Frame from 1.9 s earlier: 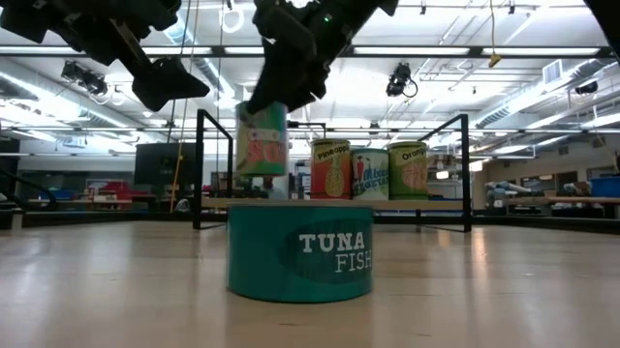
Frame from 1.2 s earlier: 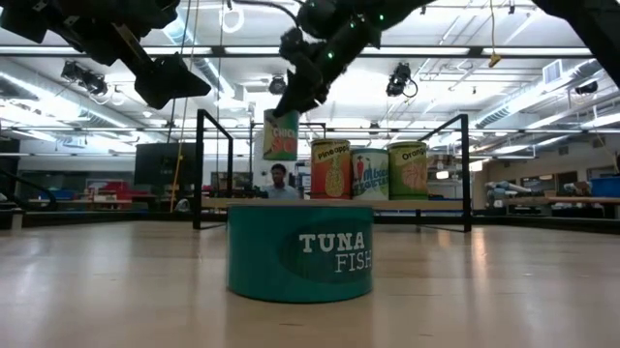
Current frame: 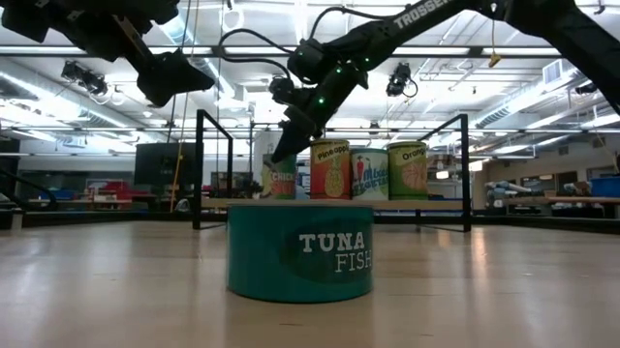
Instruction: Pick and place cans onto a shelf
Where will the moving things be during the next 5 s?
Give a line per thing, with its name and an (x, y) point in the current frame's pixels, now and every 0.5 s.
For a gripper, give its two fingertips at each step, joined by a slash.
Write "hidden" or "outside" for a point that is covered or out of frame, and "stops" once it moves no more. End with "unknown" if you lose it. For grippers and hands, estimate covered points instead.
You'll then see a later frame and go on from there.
robot's left gripper: (209, 87)/(171, 18) (208, 84)/(180, 3) (207, 83)/(173, 4) (205, 64)/outside (210, 60)/outside (217, 39)/outside (210, 51)/(153, 13) (191, 72)/(138, 32) (190, 67)/(135, 29) (176, 76)/(118, 42) (160, 83)/(96, 51)
robot's right gripper: (275, 163)/(281, 162) (281, 161)/(289, 161) (280, 161)/(290, 160) (270, 132)/(284, 132) (262, 106)/(280, 114) (303, 72)/(321, 86) (248, 8)/(272, 55) (219, 81)/(244, 121) (271, 132)/(255, 138) (330, 174)/(281, 165) (339, 209)/(276, 184)

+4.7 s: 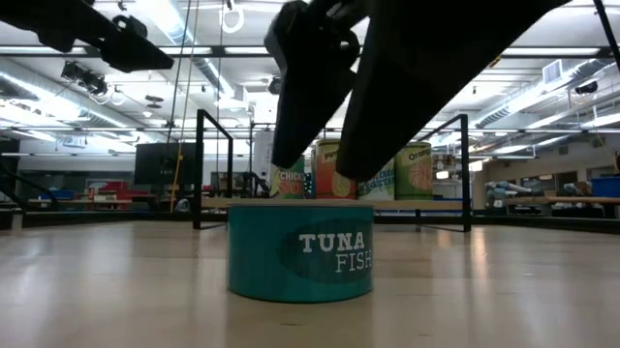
teal tuna fish can: (300, 250) (300, 250) (300, 250) (300, 250) (279, 223) (259, 183) (262, 177) (271, 183) (276, 188) stops
robot's left gripper: (171, 68)/(117, 36) (160, 75)/(102, 40) (146, 77)/(85, 37) (141, 83)/(83, 41) (143, 94)/(92, 55) (145, 87)/(96, 46) stops
robot's right gripper: (349, 175)/(282, 165) (320, 205)/(267, 183) (314, 205)/(267, 189) (348, 270)/(281, 226) (299, 253)/(270, 226) (246, 171)/(250, 164) (256, 179)/(265, 170) (267, 183)/(278, 172) (271, 182)/(282, 165) (263, 151)/(278, 137) (304, 123)/(320, 113)

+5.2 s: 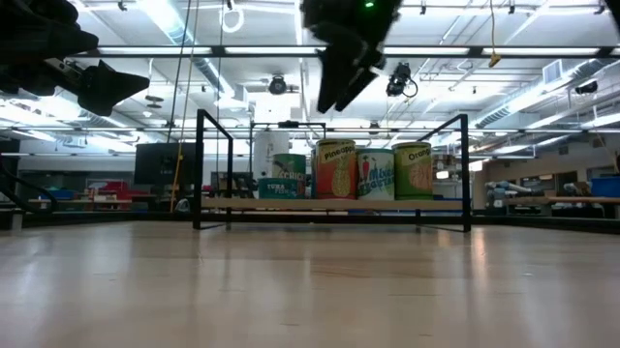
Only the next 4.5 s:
robot's left gripper: (145, 87)/(95, 46) (145, 87)/(95, 47) (159, 87)/(132, 46) (176, 110)/(179, 80) (172, 118)/(181, 95) (145, 120)/(172, 101) (154, 133)/(176, 106) stops
robot's right gripper: (317, 114)/(334, 111) (350, 78)/(365, 93) (387, 59)/(391, 82) (417, 48)/(416, 73) (437, 61)/(436, 88) (442, 66)/(440, 96) stops

